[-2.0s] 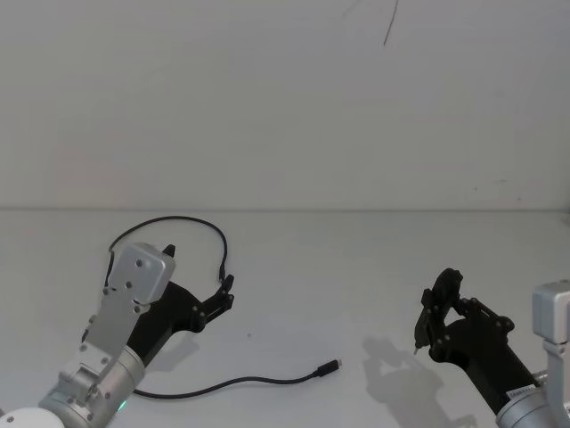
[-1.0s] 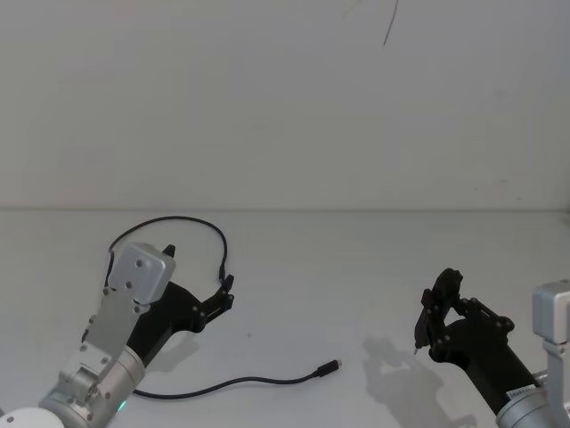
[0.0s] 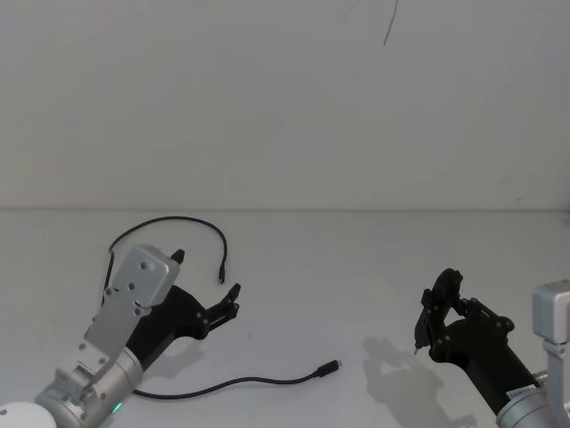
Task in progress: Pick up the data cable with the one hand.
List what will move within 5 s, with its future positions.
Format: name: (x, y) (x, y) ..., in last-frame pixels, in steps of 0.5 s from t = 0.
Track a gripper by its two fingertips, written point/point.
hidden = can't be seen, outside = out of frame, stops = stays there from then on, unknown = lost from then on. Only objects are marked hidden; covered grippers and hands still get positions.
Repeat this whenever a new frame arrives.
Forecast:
black data cable: (191, 317) (191, 317) (191, 317) (191, 317) (191, 317) (191, 317) (191, 317) (191, 317) (191, 315) (188, 311) (184, 307)
robot's left gripper: (186, 252)/(238, 287) (181, 269)/(226, 311) (165, 260)/(206, 303) (187, 274)/(220, 322) (215, 308)/(236, 362) (232, 323)/(248, 377) (239, 330)/(255, 382) (238, 335)/(255, 386) (239, 339)/(256, 386) (244, 350)/(252, 374) (244, 360)/(246, 364)

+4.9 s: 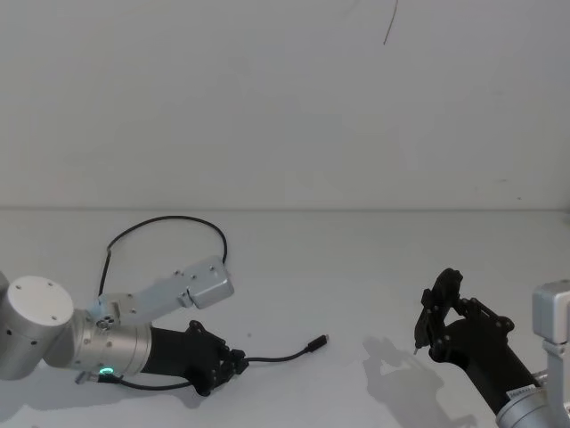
black data cable: (184, 307) (184, 306) (195, 299) (207, 292) (213, 288) stops
black electric screwdriver: (436, 307) (436, 305) (442, 292) (448, 273) (452, 252) (452, 243) (447, 243) (440, 243) stops
robot's left gripper: (244, 358)/(247, 365) (244, 360)/(245, 364) (257, 348)/(258, 352) (266, 326)/(267, 330) (266, 320)/(267, 324) stops
robot's right gripper: (429, 296)/(446, 292) (429, 296)/(446, 292) (432, 280)/(448, 276) (442, 264)/(458, 260) (445, 240)/(462, 237) (446, 226)/(462, 225) (443, 228)/(458, 229) (437, 227)/(451, 228) stops

